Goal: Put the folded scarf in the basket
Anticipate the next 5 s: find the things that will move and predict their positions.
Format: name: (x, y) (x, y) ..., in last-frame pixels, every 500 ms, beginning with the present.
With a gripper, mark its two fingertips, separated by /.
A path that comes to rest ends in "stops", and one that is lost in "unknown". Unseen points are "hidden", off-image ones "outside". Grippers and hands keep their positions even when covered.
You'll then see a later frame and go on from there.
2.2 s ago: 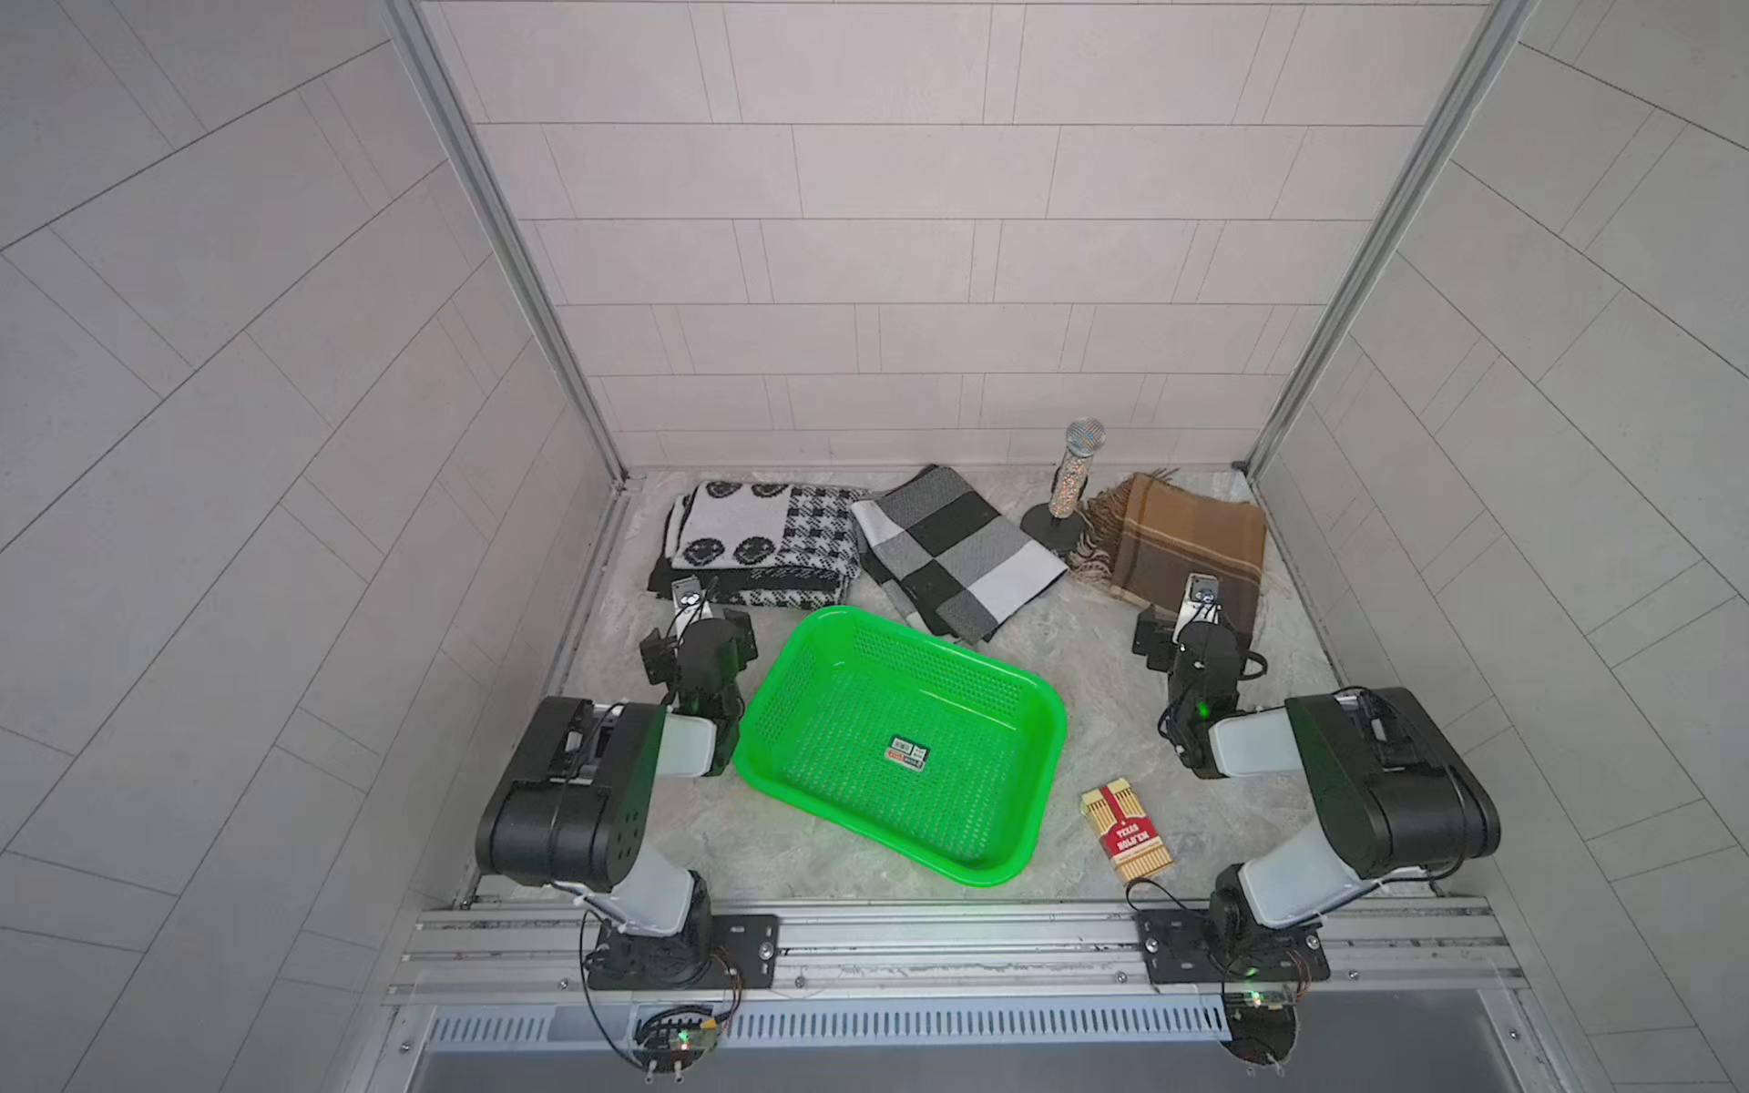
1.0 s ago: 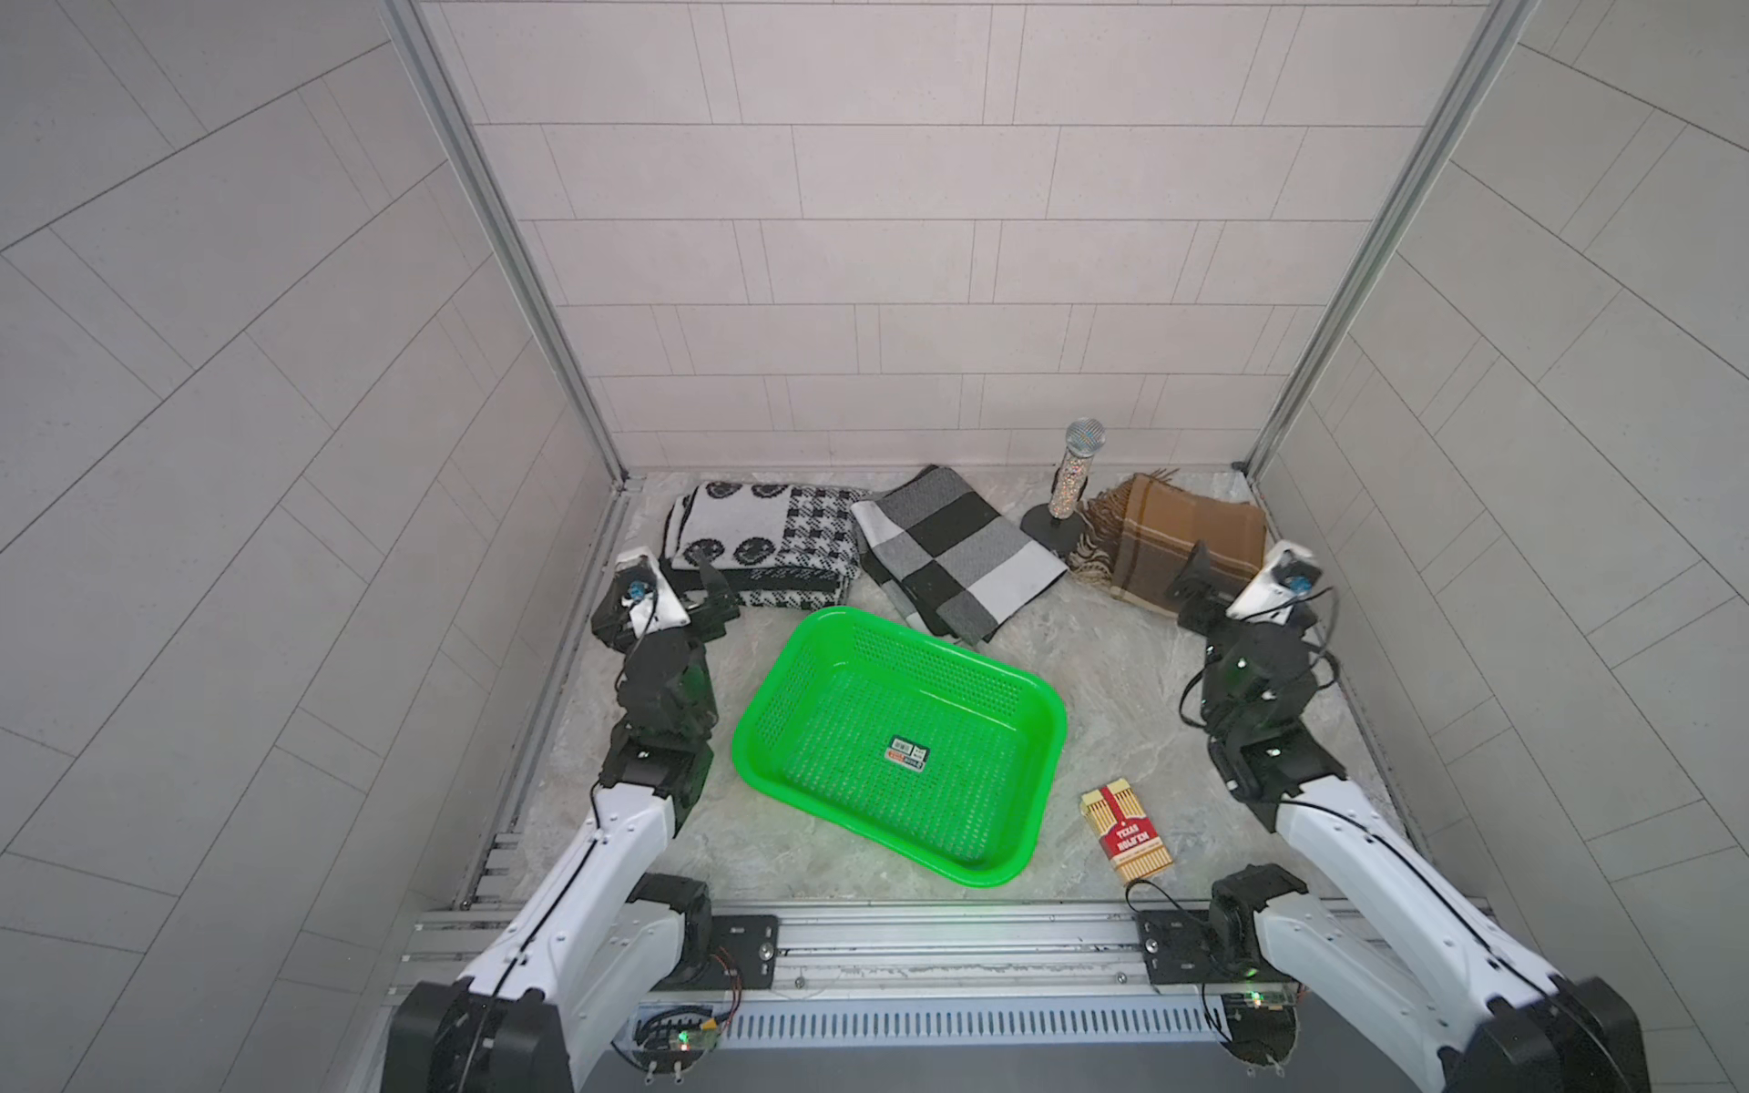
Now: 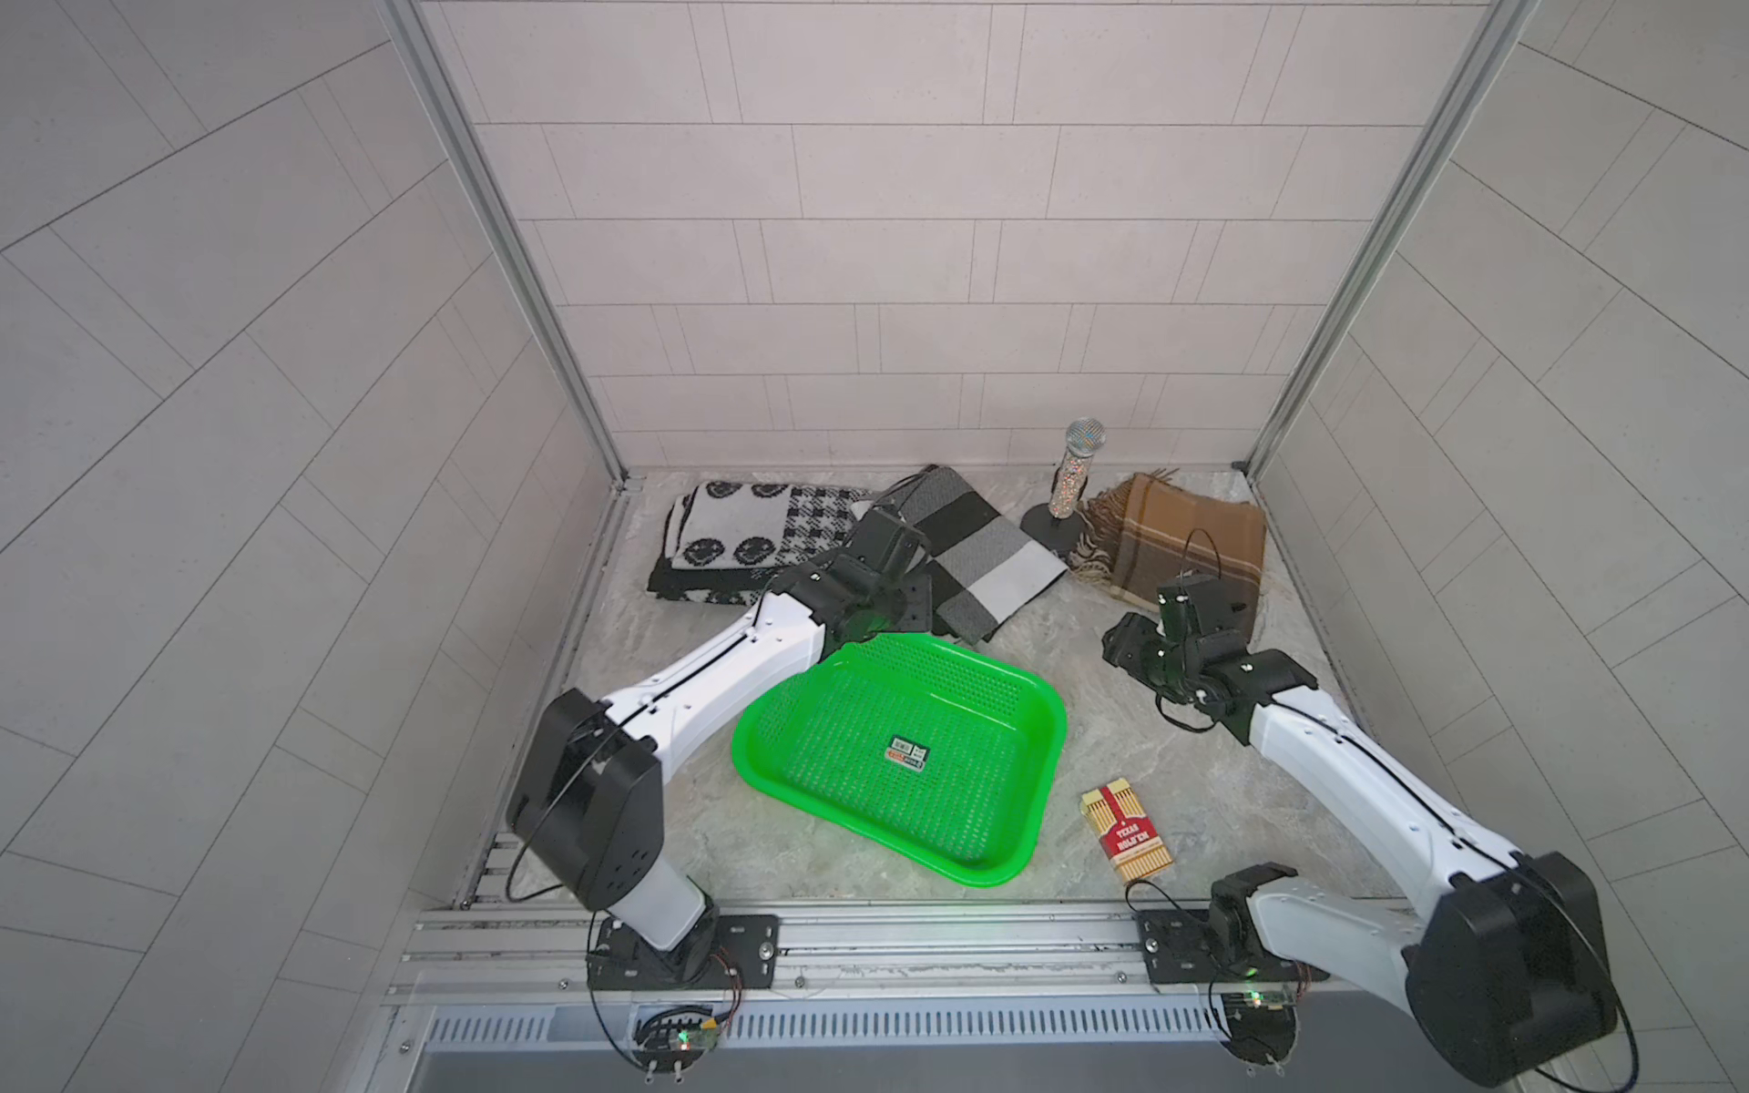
green plastic basket: (899, 743) (899, 743) (888, 735) (864, 727) stops
grey and black checked scarf: (957, 552) (957, 552) (957, 552) (957, 552) (970, 572) (996, 601) (1030, 630) stops
left gripper: (915, 598)/(915, 634) (880, 628)/(880, 648) (795, 653)/(806, 672) (762, 672)/(776, 691) (813, 608)/(825, 644) (874, 554)/(876, 600) (925, 529)/(918, 574) (971, 551)/(956, 588) (996, 569)/(976, 602) stops
right gripper: (1104, 648)/(1131, 615) (1030, 620)/(1060, 590) (992, 598)/(1022, 571) (997, 607)/(1025, 577) (1024, 626)/(1051, 593) (1061, 654)/(1089, 619) (1100, 681)/(1128, 645) (1112, 683)/(1144, 648) (1100, 679)/(1139, 649) (1095, 678)/(1128, 654) (1093, 676)/(1117, 658)

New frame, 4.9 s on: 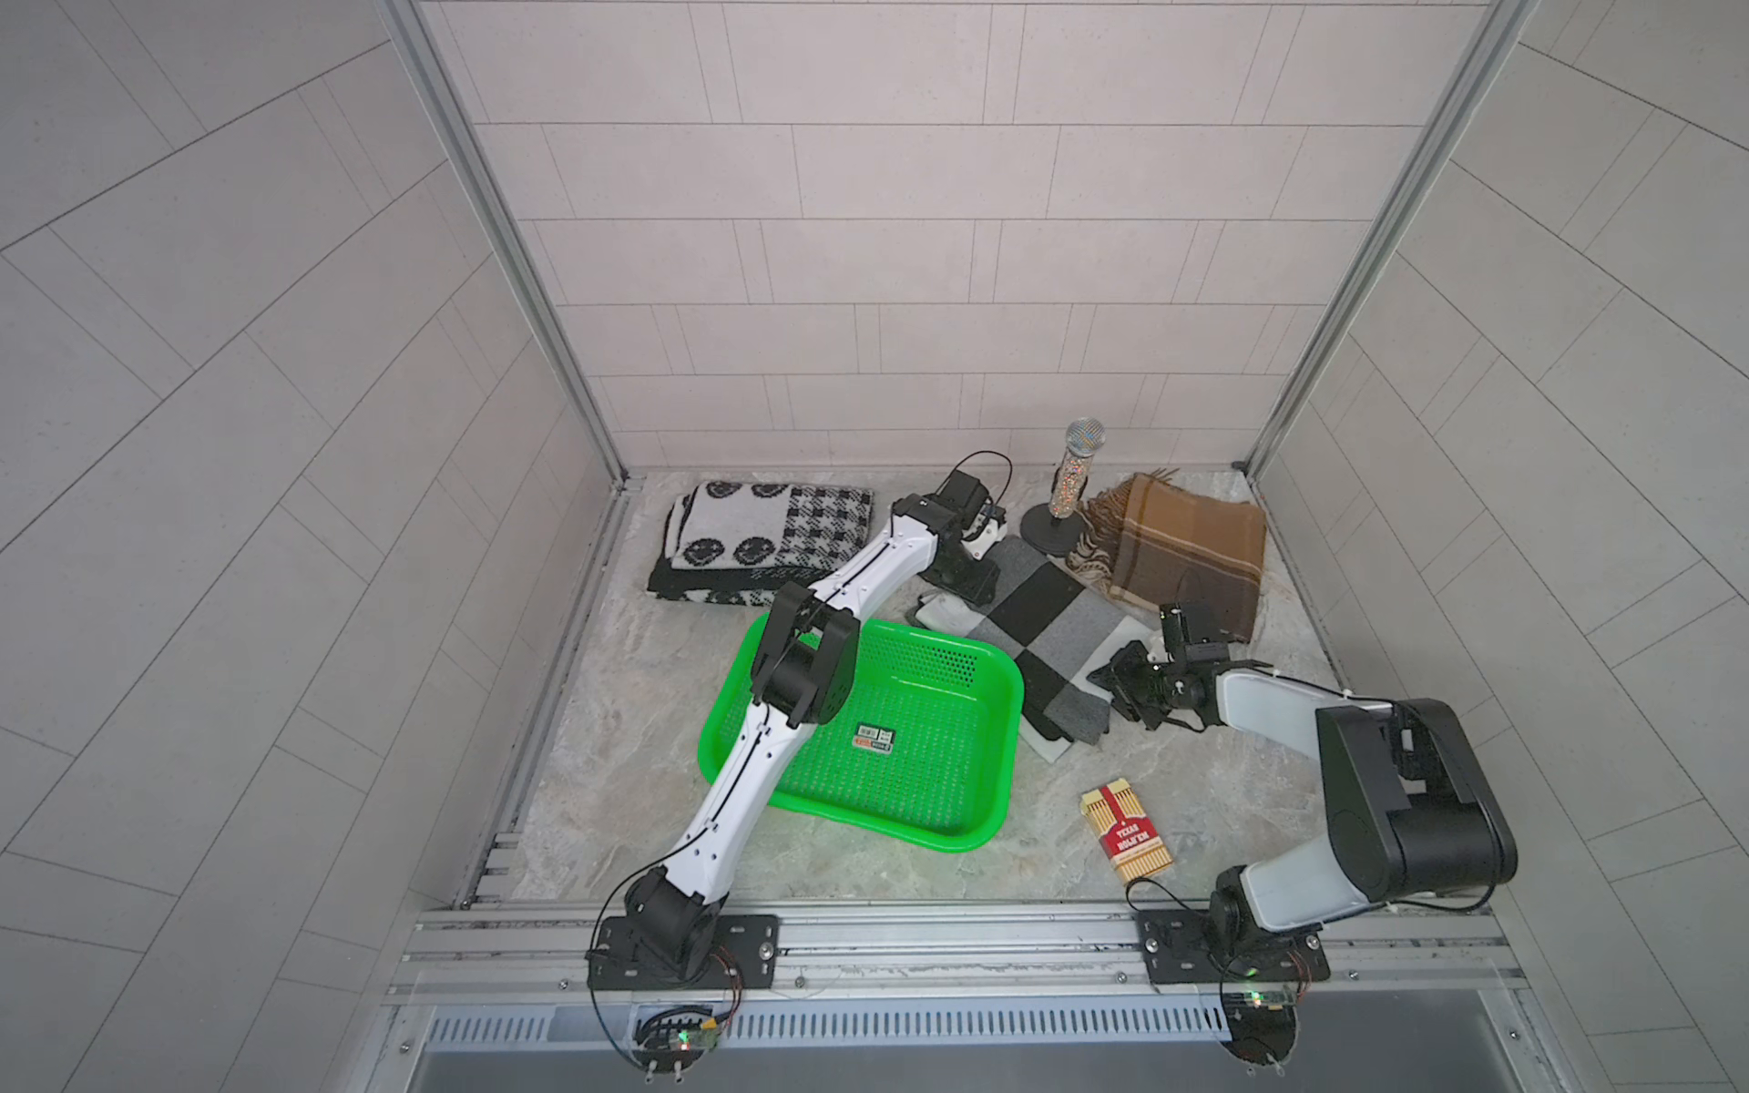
grey and black checked scarf: (1039, 637) (1041, 637) (1055, 619) (1066, 604) (1035, 614) (936, 669) (869, 703) (850, 730) (855, 735) stops
left gripper: (997, 579)/(981, 607) (995, 584)/(983, 600) (1006, 562)/(996, 575) (1005, 543)/(997, 557) (969, 546)/(961, 560) (862, 602)/(854, 615) (799, 644)/(791, 657) (787, 675)/(779, 686) (792, 686)/(776, 702) (784, 667)/(760, 691) (796, 653)/(766, 680)
right gripper: (1090, 678)/(1118, 659) (1102, 669)/(1115, 656) (1119, 647)/(1129, 636) (1133, 632)/(1141, 621) (1114, 645)/(1122, 634) (1029, 686)/(1037, 675) (967, 708)/(975, 696) (946, 727)/(954, 713) (946, 741)/(951, 716) (965, 738)/(976, 697) (952, 738)/(960, 692)

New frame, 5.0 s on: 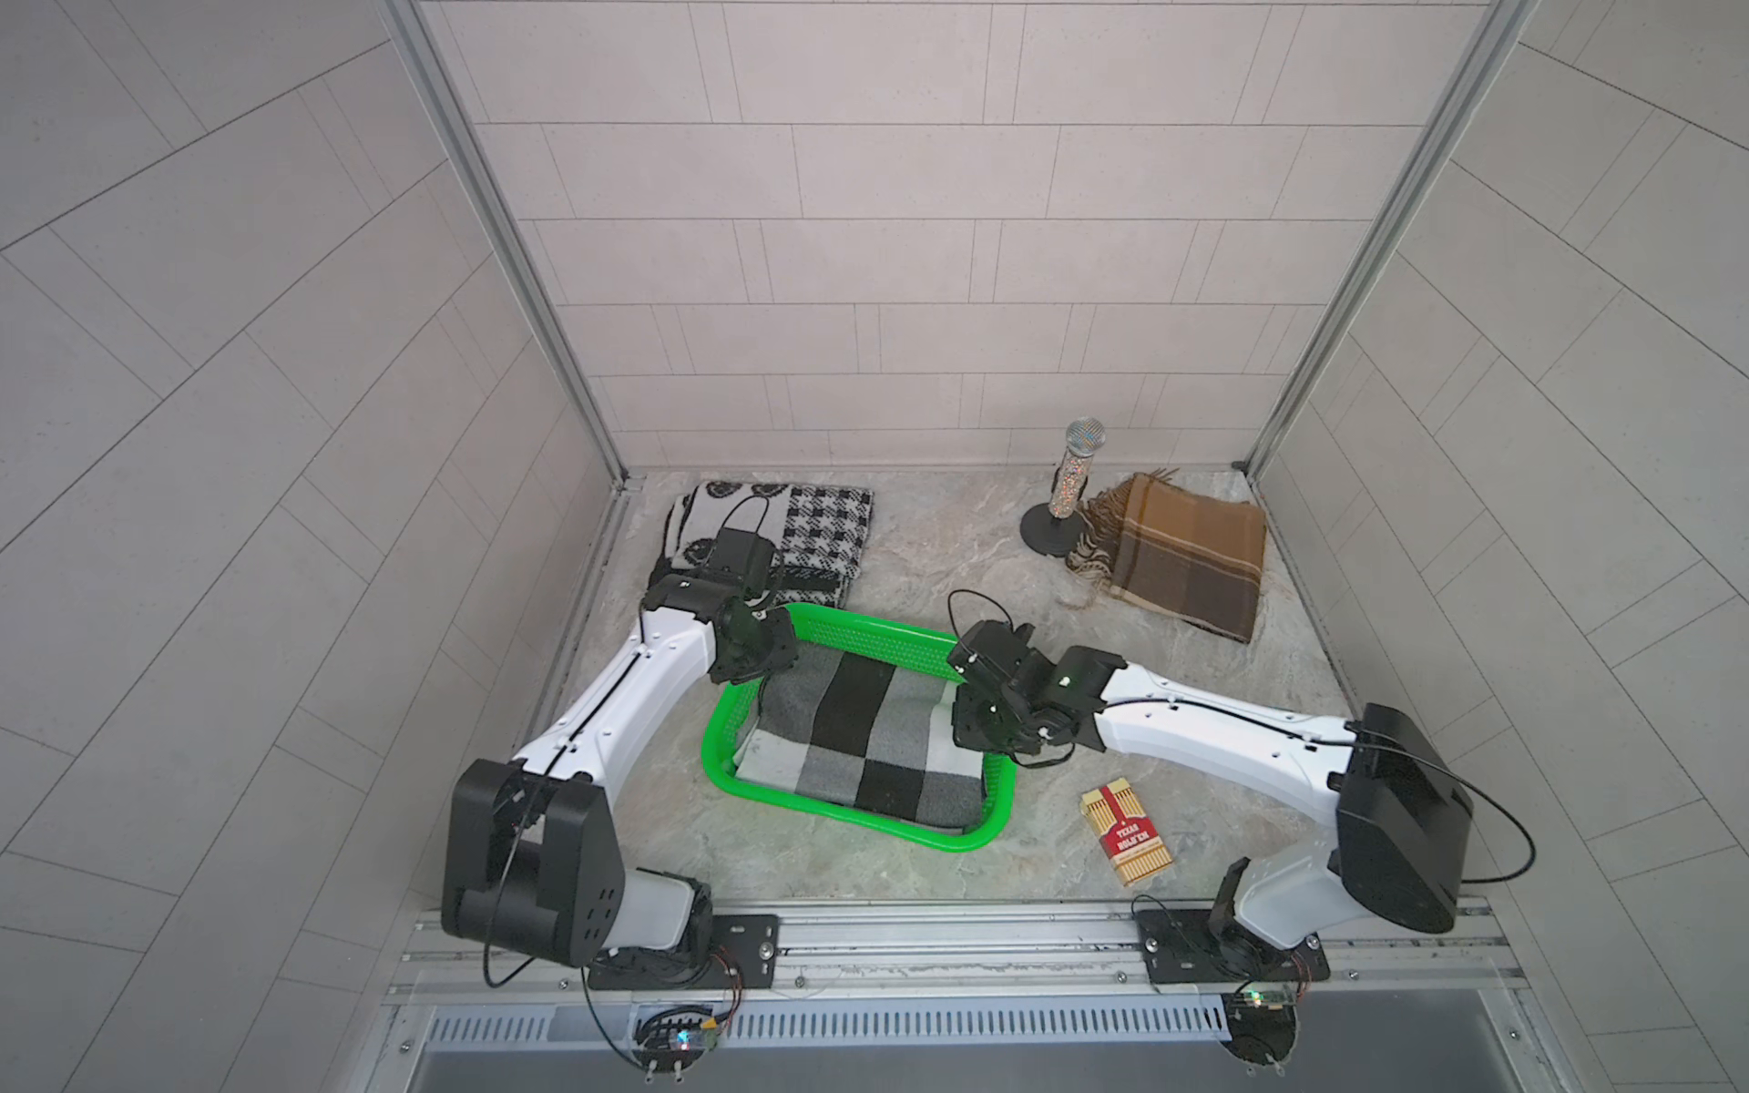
green plastic basket: (866, 727) (866, 727) (866, 727) (866, 727) (866, 727) (869, 730) (888, 760) stops
grey and black checked scarf: (864, 735) (866, 735) (866, 735) (866, 735) (866, 735) (869, 738) (888, 773) stops
black and white smiley houndstooth scarf: (762, 544) (762, 544) (762, 544) (764, 545) (768, 549) (787, 574) (792, 609) (790, 609) (798, 609) (823, 609) (836, 612)
left gripper: (795, 653)/(765, 680) (806, 653)/(773, 680) (784, 549)/(738, 598) (787, 545)/(736, 593) (792, 560)/(746, 598) (812, 582)/(762, 623) (812, 620)/(760, 659) (772, 591)/(716, 645) (712, 563)/(653, 631) (749, 570)/(710, 640) (760, 581)/(721, 660)
right gripper: (954, 738)/(962, 691) (932, 749)/(937, 702) (940, 705)/(948, 659) (953, 641)/(963, 595) (924, 596)/(937, 552) (910, 585)/(921, 541) (905, 587)/(915, 544) (891, 590)/(901, 547) (887, 596)/(896, 555) stops

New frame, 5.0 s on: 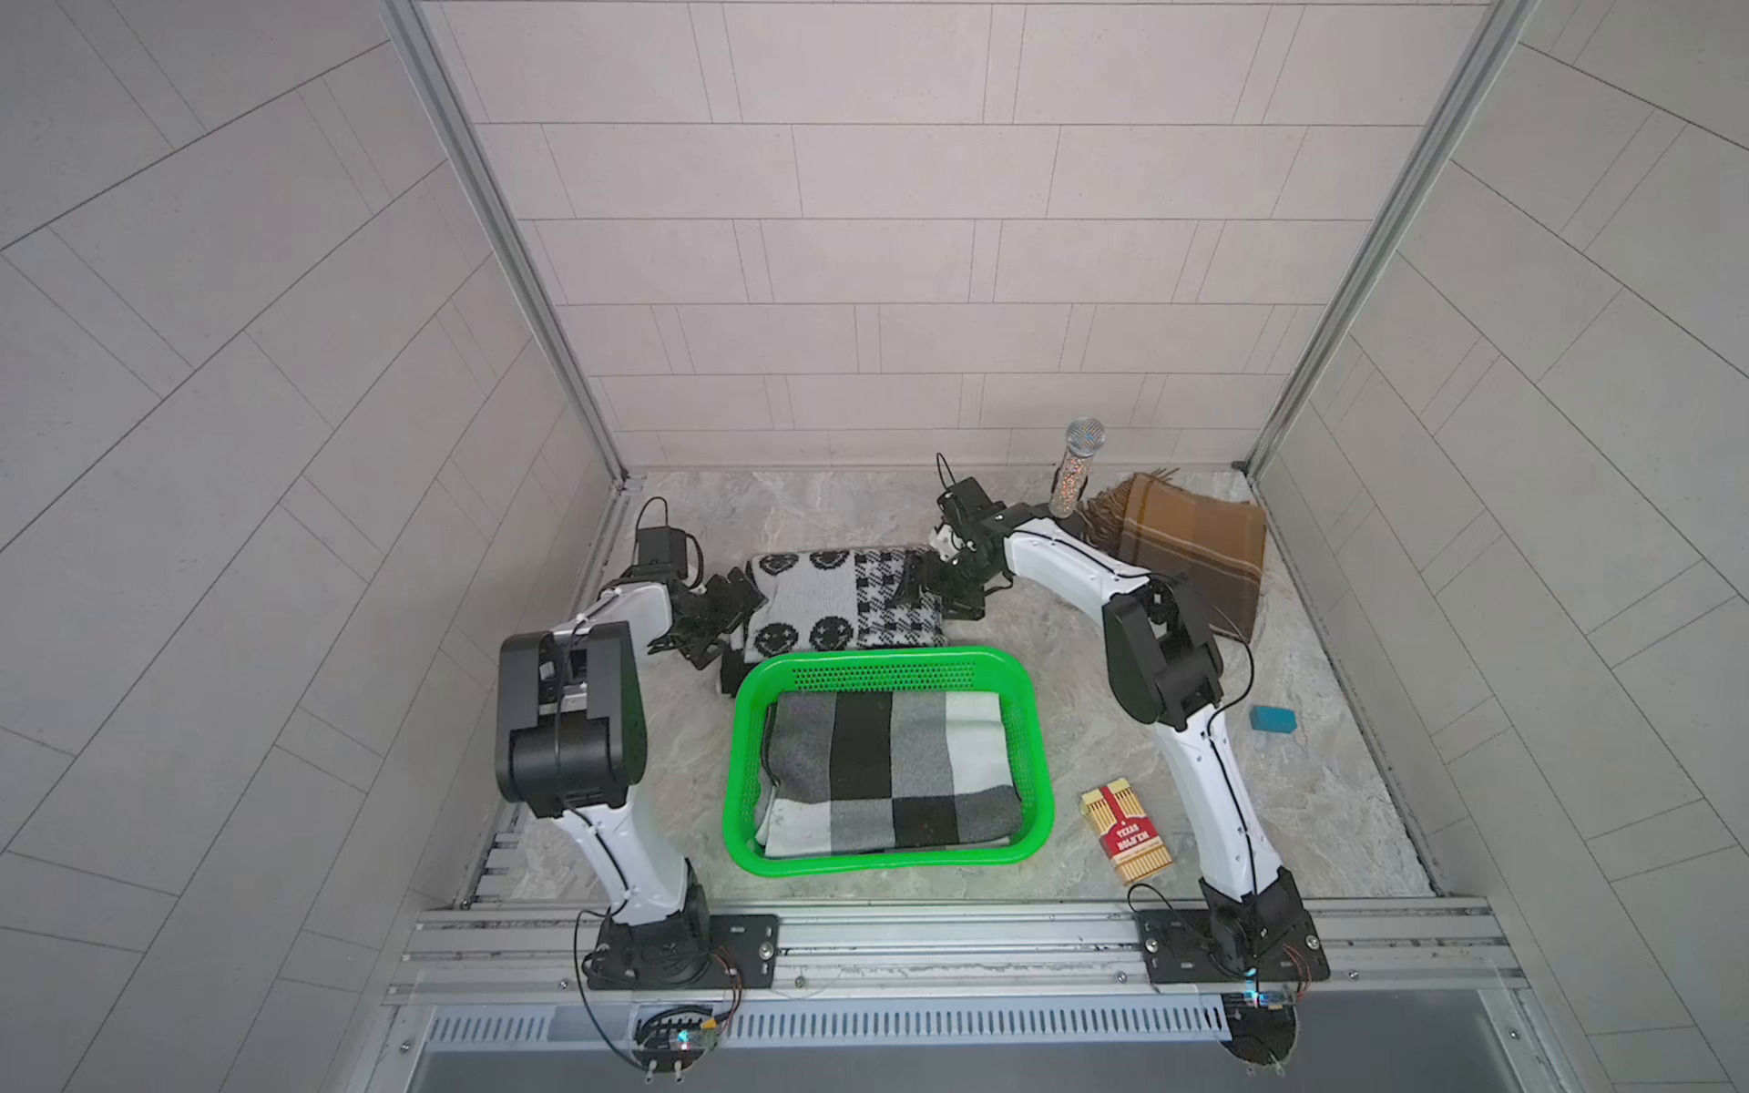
black and white smiley houndstooth scarf: (836, 612) (836, 612) (836, 609) (839, 601) (843, 564) (857, 561) (880, 636) (893, 719) (891, 746) stops
left gripper: (760, 582)/(721, 661) (762, 596)/(730, 664) (768, 620)/(754, 642) (776, 593)/(765, 609) (779, 546)/(771, 560) (779, 543)/(771, 557) (796, 615)/(788, 628) (809, 695)/(801, 709) (809, 732)/(801, 746) (803, 749)/(792, 765) (797, 723)/(784, 765)
right gripper: (896, 604)/(907, 555) (899, 604)/(910, 560) (905, 604)/(913, 587) (907, 590)/(913, 579) (909, 545)/(914, 534) (929, 539)/(934, 528) (957, 614)/(962, 603) (969, 696)/(974, 685) (965, 727)/(970, 716) (967, 743)/(973, 724) (980, 751)/(983, 708)

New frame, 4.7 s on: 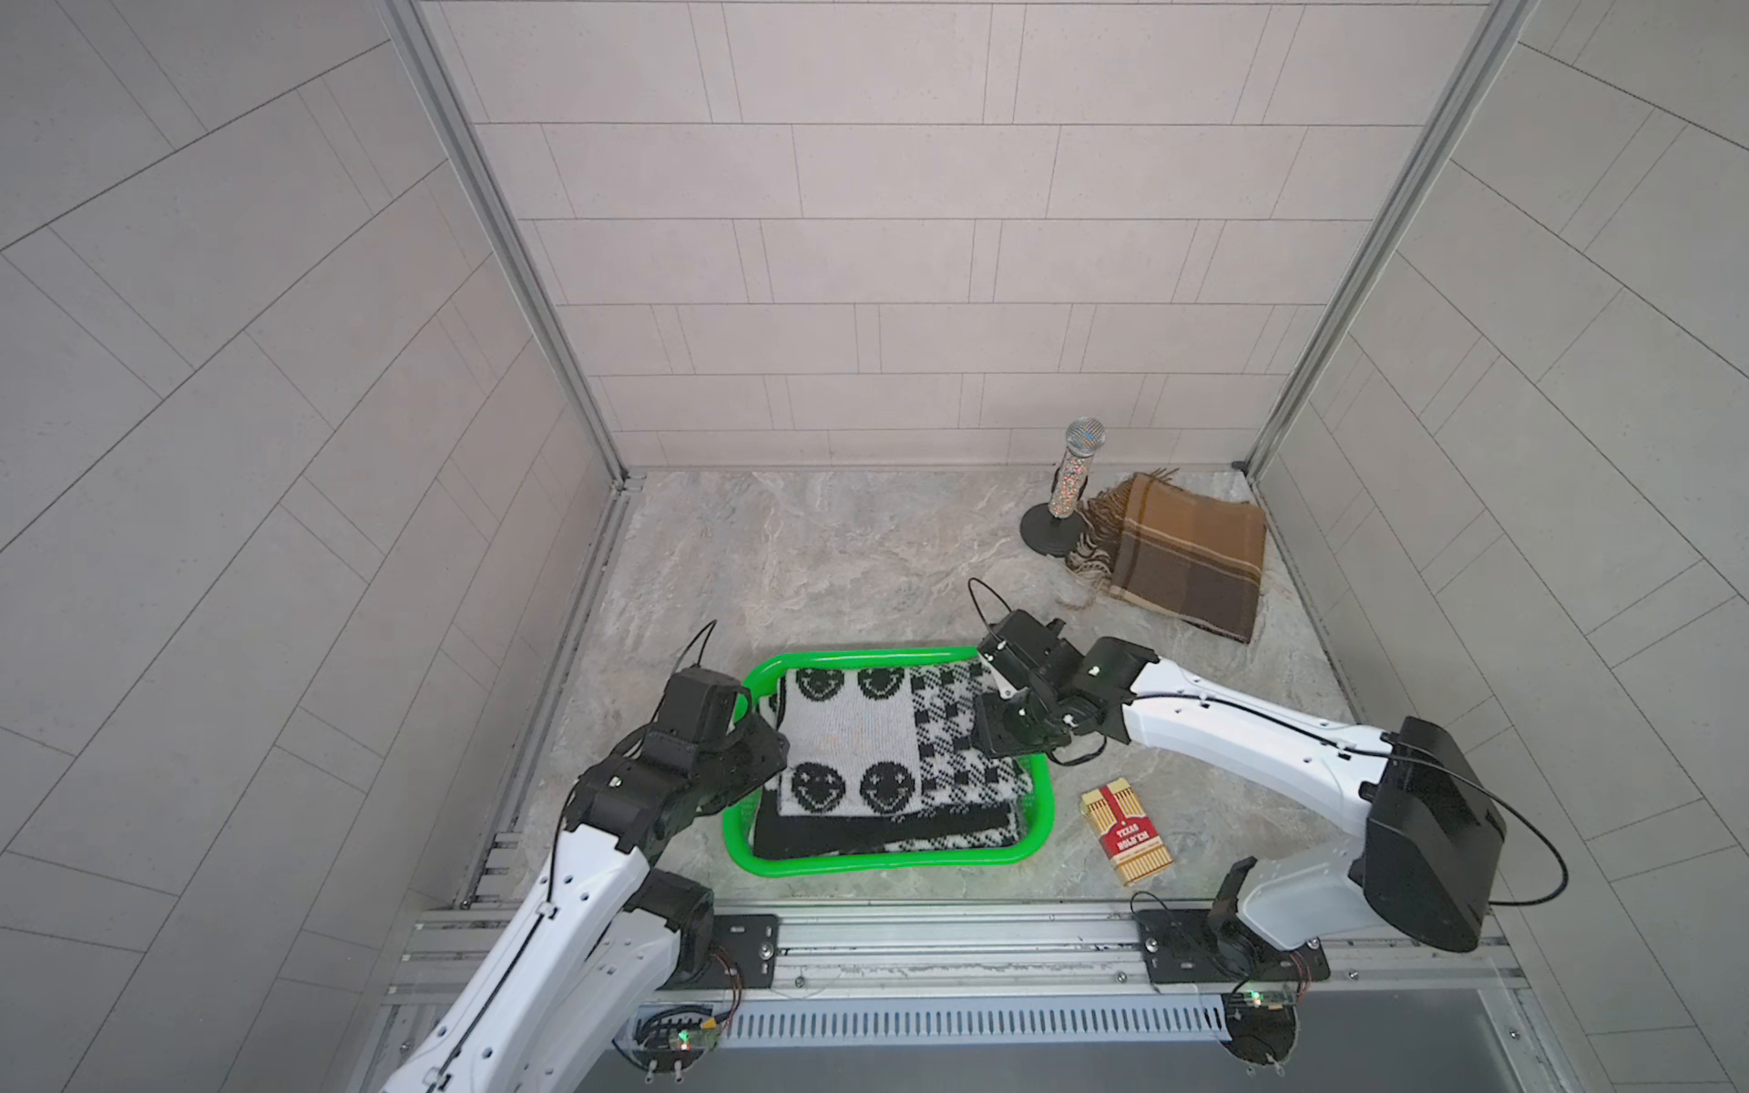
brown plaid fringed scarf: (1181, 552) (1181, 552) (1181, 552) (1181, 552) (1179, 555) (1178, 571) (1175, 594) (1171, 602) (1153, 621) (1111, 644) (1079, 652)
left gripper: (782, 735)/(773, 776) (807, 716)/(791, 758) (809, 730)/(790, 770) (821, 669)/(803, 703) (844, 629)/(828, 659) (860, 629)/(844, 655) (859, 636)/(842, 661) (860, 638)/(844, 664) (867, 633)/(850, 659) (884, 605)/(867, 634) (921, 570)/(911, 601)
right gripper: (976, 749)/(978, 708) (983, 753)/(986, 708) (995, 744)/(999, 700) (1107, 622)/(1127, 586) (1155, 543)/(1186, 556) (1144, 555)/(1178, 598) (1141, 574)/(1177, 616) (1128, 552)/(1165, 593) (1093, 570)/(1131, 606) (1042, 613)/(1079, 644) (1018, 626)/(1055, 653)

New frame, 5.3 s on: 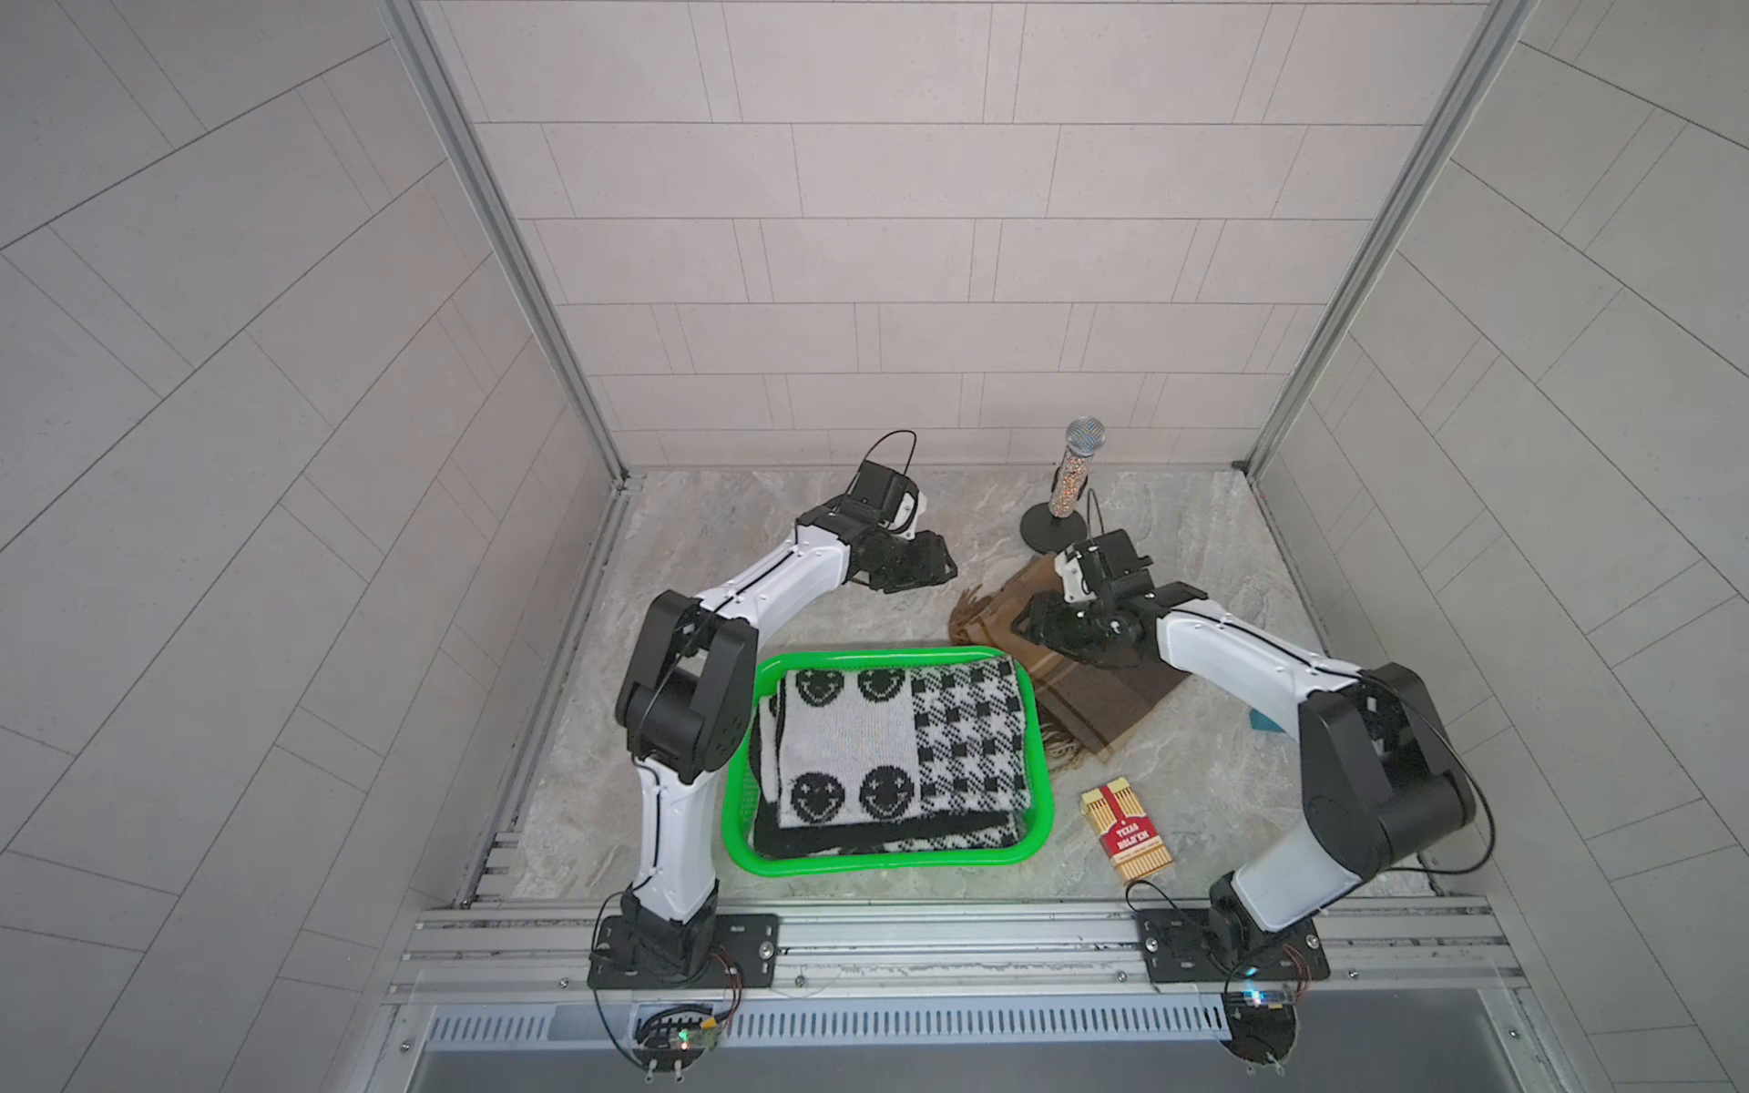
brown plaid fringed scarf: (1068, 653) (1066, 653) (1066, 653) (1065, 653) (1062, 650) (1064, 642) (1076, 616) (1086, 592) (1022, 567) (915, 556) (888, 579)
left gripper: (948, 552)/(946, 582) (1000, 566)/(992, 601) (1027, 566)/(1013, 601) (1036, 579)/(1020, 613) (1036, 590)/(1023, 616) (1039, 590)/(1031, 604) (1046, 558)/(1038, 572) (1044, 535)/(1036, 549) (970, 522)/(963, 536) (854, 528)/(848, 542) (831, 552)/(823, 566)
right gripper: (1017, 626)/(1055, 650) (1142, 653)/(1189, 724) (1132, 675)/(1181, 747) (1122, 677)/(1167, 744) (1115, 677)/(1143, 719) (1117, 674)/(1128, 687) (1129, 632)/(1137, 643) (1140, 602)/(1148, 613) (1068, 554)/(1076, 565) (967, 534)/(973, 545) (940, 563)/(946, 574)

